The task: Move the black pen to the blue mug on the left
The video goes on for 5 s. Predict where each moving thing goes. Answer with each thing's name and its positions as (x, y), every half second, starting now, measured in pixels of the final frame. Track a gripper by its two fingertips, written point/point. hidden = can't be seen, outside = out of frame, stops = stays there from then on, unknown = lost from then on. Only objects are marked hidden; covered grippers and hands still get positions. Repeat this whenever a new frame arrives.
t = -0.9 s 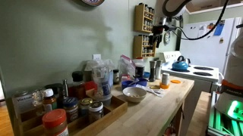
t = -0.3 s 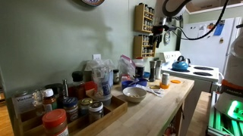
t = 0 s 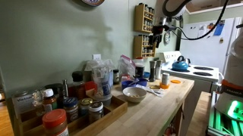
black pen: (139, 80) (139, 80) (139, 80) (139, 80) (139, 80) (139, 80) (139, 80) (139, 80) (137, 75) (132, 66) (127, 72)
gripper: (157, 48)/(151, 50) (155, 53)/(151, 54) (150, 64)/(146, 66) (149, 67)/(145, 68) (143, 72)/(138, 72) (140, 74)/(135, 75) (140, 79)/(137, 80) (140, 82)/(138, 82) (136, 76)/(136, 76) (132, 67)/(131, 67) (127, 75)/(127, 75)

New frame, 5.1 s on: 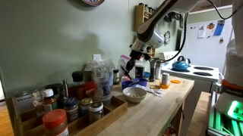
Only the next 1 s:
black pen: (126, 73) (125, 77) (125, 82)
gripper: (126, 75)/(126, 75) (125, 78)/(124, 79) (126, 81)/(125, 82)

